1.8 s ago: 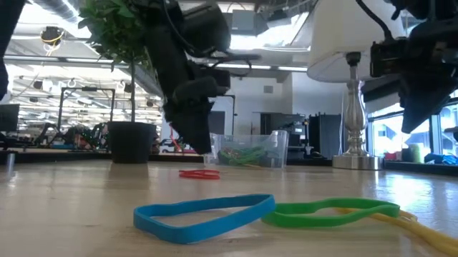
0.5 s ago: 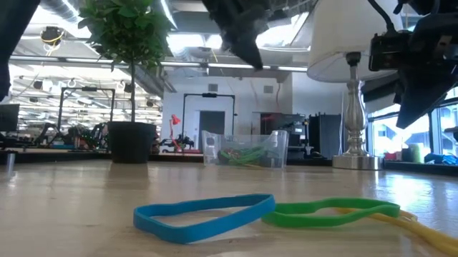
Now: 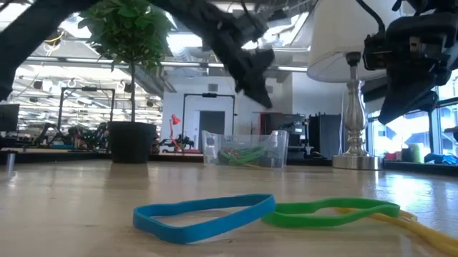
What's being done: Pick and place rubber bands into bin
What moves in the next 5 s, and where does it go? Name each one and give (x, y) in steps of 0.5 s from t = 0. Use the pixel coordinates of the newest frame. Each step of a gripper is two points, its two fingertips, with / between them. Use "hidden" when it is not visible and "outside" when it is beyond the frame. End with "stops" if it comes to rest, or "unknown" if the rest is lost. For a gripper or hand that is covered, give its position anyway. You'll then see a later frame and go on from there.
red rubber band: (266, 109) (263, 136) (256, 151) stops
green rubber band: (330, 213) (330, 213) (330, 213) (330, 213) (330, 213) (330, 213) (330, 213) (328, 196) (319, 114) (303, 50) (260, 86)
yellow rubber band: (406, 228) (406, 228) (406, 228) (406, 228) (406, 228) (406, 228) (406, 228) (407, 228) (412, 227) (416, 226) (416, 226)
robot's left gripper: (271, 105)/(271, 105) (269, 134)/(270, 134) (257, 121)/(261, 122) (242, 90)/(243, 90) (227, 121)/(227, 121) (164, 119)/(164, 119) (124, 125)/(123, 125) (119, 125)/(119, 125) (121, 123)/(121, 123) (152, 106)/(152, 106) (175, 98)/(175, 98)
robot's right gripper: (381, 123)/(381, 124) (375, 123)/(375, 124) (374, 122)/(374, 123) (373, 122)/(373, 123) (369, 118)/(369, 119) (330, 68)/(330, 68) (314, 102)/(308, 107) (326, 197)/(314, 194) (346, 189)/(345, 189) (305, 55)/(305, 56) (248, 73)/(248, 73)

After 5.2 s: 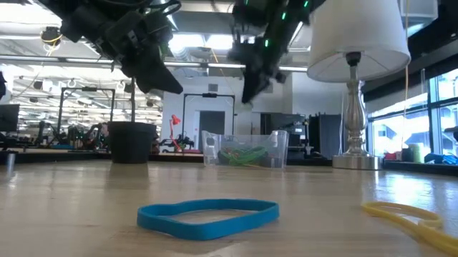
green rubber band: (244, 106) (245, 143) (245, 146) (245, 149) (245, 152) (245, 152) (245, 152) (245, 152) (245, 152) hidden (245, 152)
robot's left gripper: (181, 92)/(181, 92) (182, 94)/(182, 94) (181, 93)/(181, 93) (185, 90)/(185, 90) (191, 81)/(191, 81) (191, 82)/(191, 82) (189, 80)/(189, 80) (199, 83)/(198, 83) (247, 100)/(241, 96) (251, 154)/(235, 152) (229, 228)/(219, 233)
robot's right gripper: (242, 100)/(242, 100) (248, 137)/(250, 137) (252, 134)/(261, 135) (254, 129)/(262, 128) (257, 129)/(262, 129) (253, 135)/(262, 134) (286, 106)/(288, 108) (378, 111)/(378, 111) (420, 141)/(420, 141) (428, 141)/(427, 142) (424, 141)/(424, 141)

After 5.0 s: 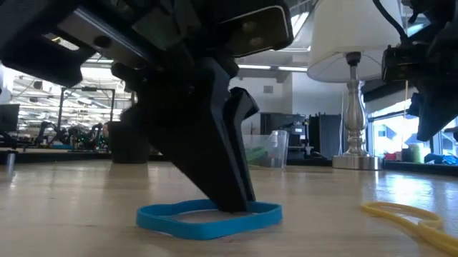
blue rubber band: (209, 219) (171, 163) (208, 124) (231, 112) (234, 140) (235, 147) stops
yellow rubber band: (416, 226) (416, 226) (416, 226) (416, 226) (416, 226) (416, 226) (416, 226) (416, 226) (416, 226) (416, 226) (373, 166)
robot's left gripper: (229, 228)/(219, 233) (187, 153)/(186, 153) (232, 92)/(232, 92) (241, 116)/(241, 116) (231, 140)/(232, 141) (243, 107)/(244, 107) (266, 74)/(266, 74) (220, 103)/(220, 103) (159, 96)/(159, 96) (136, 98)/(136, 98) (139, 99)/(139, 99)
robot's right gripper: (424, 141)/(424, 141) (421, 138)/(421, 139) (418, 137)/(417, 138) (384, 126)/(384, 127) (358, 123)/(358, 123) (355, 124)/(355, 125) (345, 109)/(345, 109) (346, 85)/(346, 85) (359, 146)/(358, 147) (396, 210)/(392, 209) (378, 166)/(378, 166)

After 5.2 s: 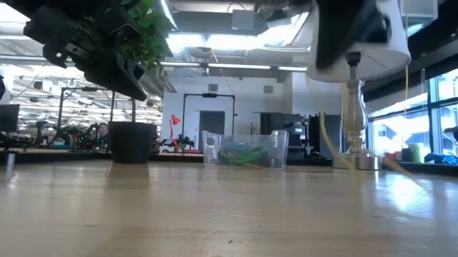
yellow rubber band: (352, 136) (269, 93) (263, 129) (260, 142) (258, 148) (256, 155) stops
robot's left gripper: (143, 100)/(143, 100) (153, 98)/(153, 98) (158, 102)/(158, 102) (159, 102)/(159, 102) (159, 100)/(159, 100) (155, 80)/(155, 80) (141, 70)/(141, 70) (126, 68)/(126, 68) (116, 57)/(116, 57) (112, 63)/(112, 63) (112, 66)/(111, 66)
robot's right gripper: (327, 83)/(327, 83) (262, 57)/(262, 57) (260, 97)/(260, 97) (254, 139)/(256, 139) (259, 138)/(262, 138) (256, 113)/(261, 115) (253, 111)/(259, 113) (252, 110)/(258, 113) (252, 110)/(258, 113) (252, 110)/(258, 113) (250, 99)/(252, 100)

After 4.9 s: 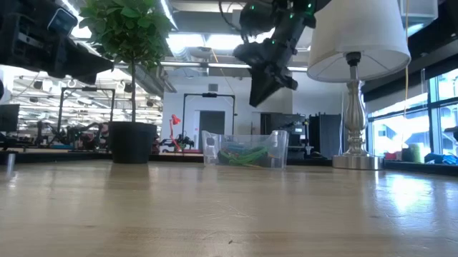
robot's right gripper: (251, 107)/(254, 108) (272, 82)/(272, 82) (331, 81)/(331, 81) (367, 53)/(367, 53) (375, 49)/(375, 49) stops

